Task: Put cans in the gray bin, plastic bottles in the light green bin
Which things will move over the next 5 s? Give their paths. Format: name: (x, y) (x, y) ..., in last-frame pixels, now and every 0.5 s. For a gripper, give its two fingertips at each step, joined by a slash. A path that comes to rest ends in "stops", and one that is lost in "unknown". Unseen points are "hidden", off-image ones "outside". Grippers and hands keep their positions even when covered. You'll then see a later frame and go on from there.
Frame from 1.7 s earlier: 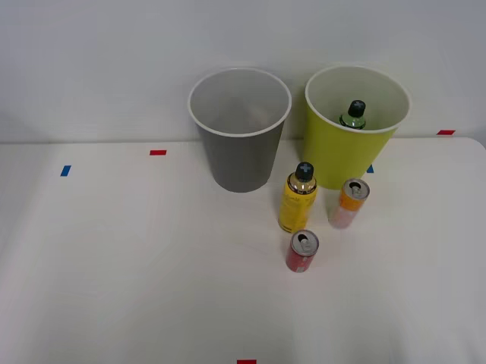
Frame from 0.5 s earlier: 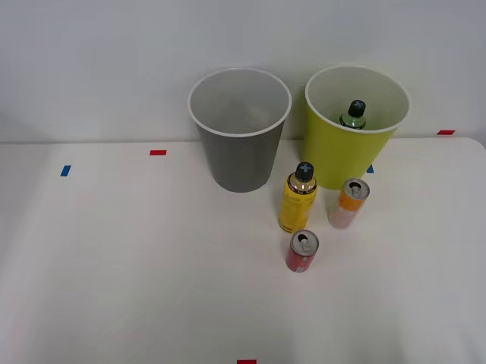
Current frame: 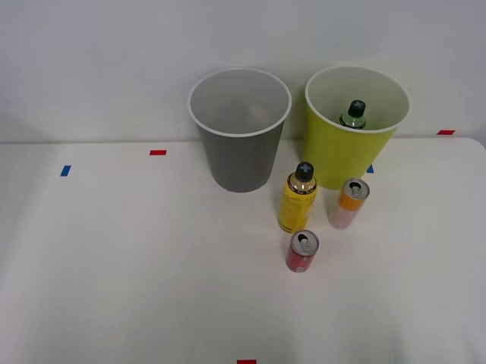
robot's right gripper: outside outside outside outside outside (399, 311)/(465, 319) (376, 265)/(433, 272) (354, 223)/(405, 229) (337, 204)/(384, 207) (328, 187)/(375, 190) (325, 185)/(371, 187)

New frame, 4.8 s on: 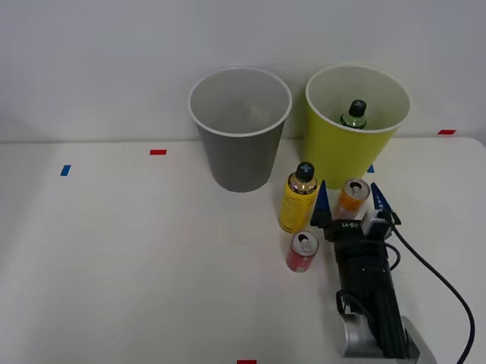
orange and pink can: (349, 203) (349, 203) (349, 203) (351, 201) (355, 202) (369, 199) (375, 170) (345, 117) (315, 63) (291, 51) (266, 57)
robot's right gripper: (325, 185)/(371, 187) (327, 184)/(373, 187) (327, 184)/(370, 186) (347, 183)/(356, 183) (354, 184)/(355, 184) (374, 190)/(375, 190) (387, 156)/(389, 156) (385, 93)/(386, 93) (325, 39)/(326, 40) (289, 25)/(291, 25) (263, 38)/(264, 39)

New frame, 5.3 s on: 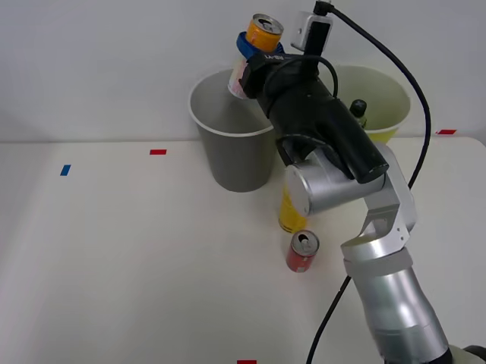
robot's right gripper: (253, 36)/(255, 36) (250, 31)/(262, 33) (229, 29)/(280, 35) (228, 27)/(280, 34) (245, 13)/(297, 26) (318, 61)/(367, 77) (396, 158)/(453, 167) (431, 243)/outside (452, 311)/outside (468, 348)/outside (454, 360)/outside

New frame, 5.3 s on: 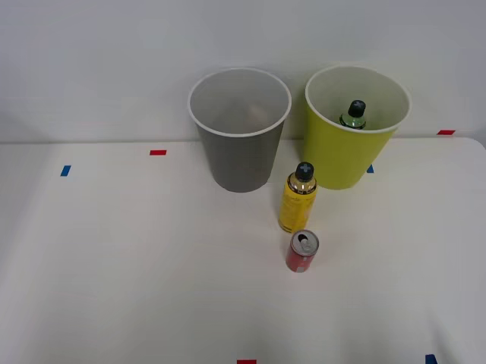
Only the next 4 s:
robot's right gripper: (434, 362)/outside outside outside outside outside outside stops

